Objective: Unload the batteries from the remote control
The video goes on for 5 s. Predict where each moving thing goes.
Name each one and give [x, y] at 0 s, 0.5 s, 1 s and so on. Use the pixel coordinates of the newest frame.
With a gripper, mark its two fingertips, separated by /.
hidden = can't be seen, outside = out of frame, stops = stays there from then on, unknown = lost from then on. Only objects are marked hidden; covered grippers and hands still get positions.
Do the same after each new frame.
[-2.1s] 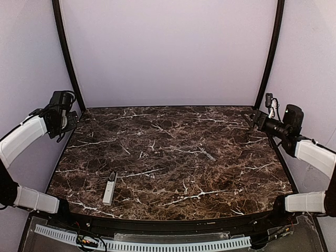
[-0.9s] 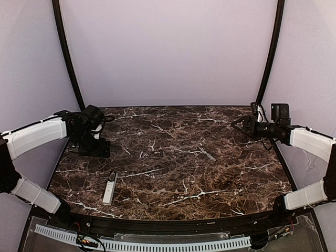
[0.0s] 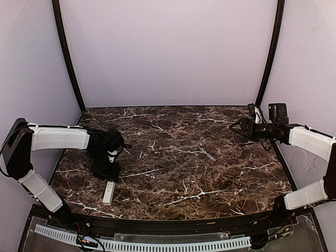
white remote control body: [110, 188] [110, 188] [117, 180] [123, 172] [131, 162] [149, 143] [160, 130] [162, 125] [161, 126] [162, 135] [163, 144]
white battery cover: hidden hidden hidden hidden [134, 163] [151, 144] [162, 130] [164, 125] [163, 126] [164, 134] [165, 142]
robot's left gripper: [105, 179]/[117, 182] [107, 180]/[116, 181] [109, 179]/[114, 181] [118, 166]/[123, 167] [133, 153]/[138, 153] [152, 132]/[155, 131] [161, 121]/[162, 120] [161, 116]/[161, 114] [160, 113]/[159, 112] [150, 114]/[154, 111] [137, 124]/[148, 123]
robot's right gripper: [229, 128]/[240, 133] [229, 129]/[240, 135] [228, 130]/[239, 136] [226, 129]/[235, 134] [212, 131]/[218, 130] [191, 142]/[194, 136] [168, 142]/[174, 136] [160, 139]/[165, 136] [159, 138]/[160, 137] [160, 146]/[162, 144] [166, 153]/[169, 148]

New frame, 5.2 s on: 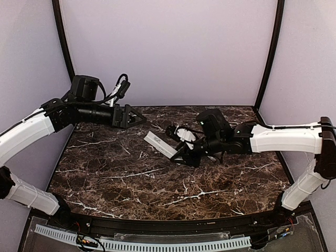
white remote control body: [163, 148] [171, 160] [177, 161] [176, 152] [171, 145] [168, 145] [165, 146] [164, 146] [164, 146] [164, 143] [162, 137]
white battery cover: [165, 146] [172, 158] [178, 158] [177, 149] [171, 142] [169, 142] [166, 143] [164, 144] [164, 144] [164, 140] [161, 134]
robot's left gripper: [136, 121]/[146, 121] [141, 135]/[149, 141] [144, 124]/[154, 134] [146, 129]/[150, 146] [146, 125]/[148, 142] [149, 132]/[147, 150] [151, 137]/[148, 150] [151, 140]/[150, 146] [151, 141]/[150, 146] [150, 136]/[149, 142] [148, 136]/[150, 142]
robot's right gripper: [171, 160]/[173, 154] [181, 173]/[182, 166] [190, 170]/[190, 164] [187, 164]/[187, 158] [180, 155]/[180, 149] [175, 157]/[175, 151] [176, 156]/[176, 149] [175, 157]/[175, 151] [175, 157]/[175, 151] [182, 153]/[188, 137] [193, 135]/[207, 121]

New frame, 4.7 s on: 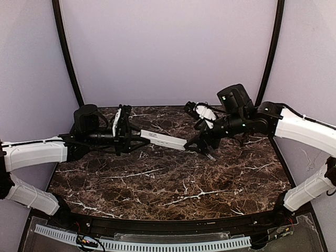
white remote control body: [164, 141] [160, 135] [161, 134] [160, 135] [160, 134] [160, 133] stops
white battery cover: [164, 138] [160, 132] [161, 132] [160, 132] [160, 131] [160, 129] stops
robot's left gripper: [150, 135]/[149, 141] [147, 133]/[148, 138] [147, 131]/[148, 138] [145, 130]/[146, 137] [145, 132]/[146, 138] [144, 128]/[145, 135] stops
robot's right gripper: [185, 147]/[195, 128] [195, 130]/[209, 120] [192, 114]/[202, 118] [181, 120]/[189, 132] [170, 121]/[177, 132] [169, 127]/[172, 135] [169, 128]/[171, 133] [170, 128]/[171, 132] [169, 127]/[171, 135] [173, 128]/[175, 133] [176, 128]/[177, 132]

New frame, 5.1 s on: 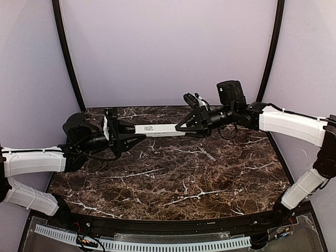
white battery cover: [160, 128] [160, 128] [160, 129] [161, 130] [161, 131] [161, 132] [161, 132] [161, 132] [161, 130] [165, 122] [187, 106]
robot's right gripper: [177, 128]/[178, 133] [179, 128]/[182, 134] [182, 128]/[185, 134] [183, 128]/[185, 133] [183, 127]/[185, 130] [184, 127]/[185, 130] [184, 128]/[185, 130] [184, 129]/[185, 129] [185, 126]/[185, 127] [189, 120]/[189, 120] [208, 100]/[208, 100]

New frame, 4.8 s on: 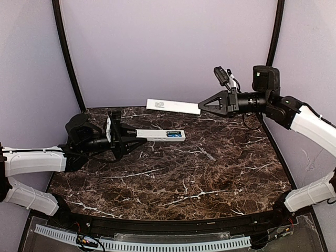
white battery cover: [173, 107] [208, 104] [237, 124] [239, 132] [228, 143] [224, 151] stops
robot's right gripper: [199, 106]/[199, 106] [223, 105]/[224, 105] [241, 120]/[242, 120] [241, 137]/[242, 136] [233, 148]/[233, 148] [230, 154]/[233, 152] [210, 144]/[221, 140] [186, 139]/[193, 145] [186, 132]/[185, 141] [180, 132]/[178, 141] [175, 136]/[174, 140]

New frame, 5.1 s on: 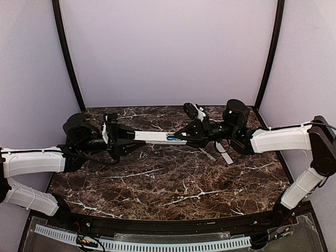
white remote control body: [161, 138] [160, 143] [161, 148] [161, 149] [159, 148] [159, 145] [161, 141] [163, 151] [164, 164] [167, 167] [171, 169]
robot's left gripper: [145, 134]/[145, 142] [145, 131]/[144, 151] [152, 139]/[149, 160] [154, 143]/[154, 159] [155, 144]/[155, 158] [156, 140]/[154, 153] [155, 129]/[155, 136] [139, 133]/[146, 143] [133, 139]/[143, 150] stops
robot's right gripper: [175, 136]/[174, 140] [174, 142]/[174, 144] [174, 146]/[174, 148] [173, 147]/[173, 149] [172, 146]/[172, 148] [174, 142]/[173, 143] [175, 139]/[175, 139] [175, 149]/[176, 150] [170, 162]/[173, 164] [174, 163]/[176, 165] [179, 165]/[185, 168]

